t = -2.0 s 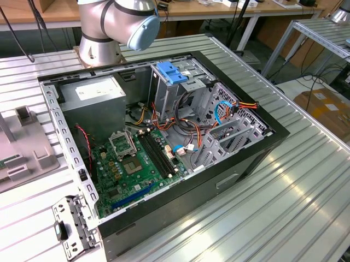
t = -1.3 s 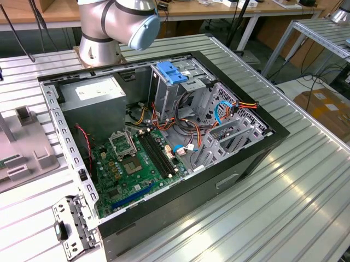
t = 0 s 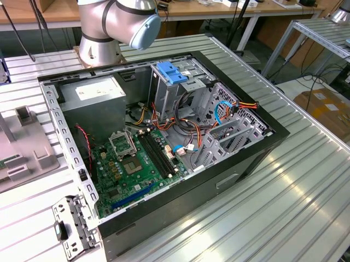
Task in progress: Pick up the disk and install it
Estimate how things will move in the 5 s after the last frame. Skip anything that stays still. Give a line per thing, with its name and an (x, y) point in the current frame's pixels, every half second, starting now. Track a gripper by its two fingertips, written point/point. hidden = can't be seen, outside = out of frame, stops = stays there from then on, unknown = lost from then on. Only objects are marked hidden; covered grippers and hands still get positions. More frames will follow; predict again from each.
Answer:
hard disk in blue caddy: (3, 68) (4, 64) (5, 61) (6, 58) (7, 55) (9, 51) (11, 49) (13, 48) (16, 47) (19, 47) (22, 49)

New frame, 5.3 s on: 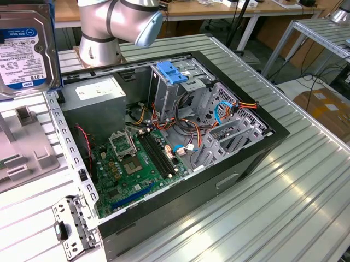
hard disk in blue caddy: (24, 49) (29, 50) (33, 50) (37, 51) (42, 52) (47, 52) (51, 53) (56, 53) (61, 54) (71, 55) (90, 59)
gripper: outside outside/(2, 45) (3, 34)/(9, 45) (11, 34)/(16, 45) (17, 34)/(22, 45) (24, 35)/(30, 45) (32, 36)/(38, 46) (37, 37)/(43, 47) (42, 37)/(48, 48) (47, 38)/(54, 49) (52, 39)/(59, 50)

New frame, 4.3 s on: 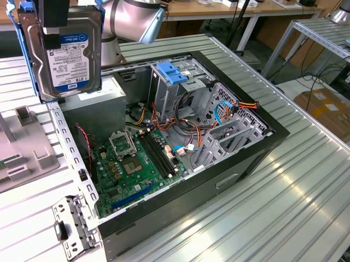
hard disk in blue caddy: (63, 54) (82, 57) (101, 60) (108, 62) (113, 63) (119, 64) (125, 64) (131, 65) (137, 66) (143, 68) (148, 70)
gripper: (45, 38)/(52, 49) (50, 39)/(57, 49) (56, 40)/(63, 51) (92, 48)/(100, 59) (97, 49)/(105, 60) (101, 50)/(110, 60) (107, 51)/(116, 61) (112, 51)/(121, 62) (122, 52)/(131, 62) (128, 52)/(138, 63) (140, 57)/(149, 67)

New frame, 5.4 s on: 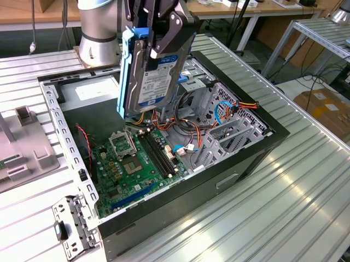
hard disk in blue caddy: (153, 72) (157, 76) (161, 78) (160, 77) (162, 79) (167, 83) (171, 87) (174, 89) (175, 91) stops
gripper: (141, 58)/(151, 69) (147, 62)/(157, 73) (150, 65)/(159, 76) (148, 62)/(157, 74) (152, 65)/(161, 77) (157, 68)/(166, 81) (161, 72)/(171, 85) (164, 74)/(173, 87) (166, 77)/(176, 90) stops

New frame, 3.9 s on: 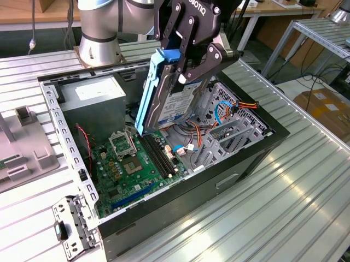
hard disk in blue caddy: (175, 91) (176, 92) (176, 93) (177, 94) (178, 95) (180, 96) (182, 98) (184, 99) (187, 100) (190, 102) (193, 103)
gripper: (165, 76)/(175, 89) (166, 77)/(176, 90) (166, 77)/(176, 90) (167, 78)/(177, 91) (169, 80)/(179, 93) (170, 81)/(180, 95) (170, 82)/(180, 95) (171, 82)/(181, 96) (173, 83)/(184, 97) (181, 86)/(191, 100) (185, 89)/(196, 102)

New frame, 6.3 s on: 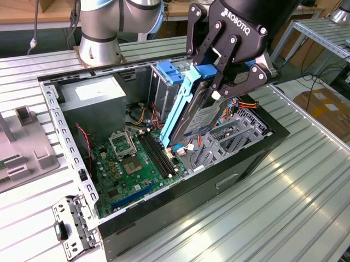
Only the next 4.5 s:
hard disk in blue caddy: (202, 104) (207, 104) (212, 103) (216, 102) (220, 101) (224, 100) (230, 100) (236, 99) (242, 99) (245, 98)
gripper: (194, 90)/(205, 104) (199, 90)/(210, 104) (205, 89)/(216, 102) (209, 89)/(220, 102) (214, 88)/(225, 101) (218, 87)/(229, 100) (222, 86)/(233, 99) (229, 87)/(240, 99) (235, 86)/(246, 98) (241, 85)/(252, 97)

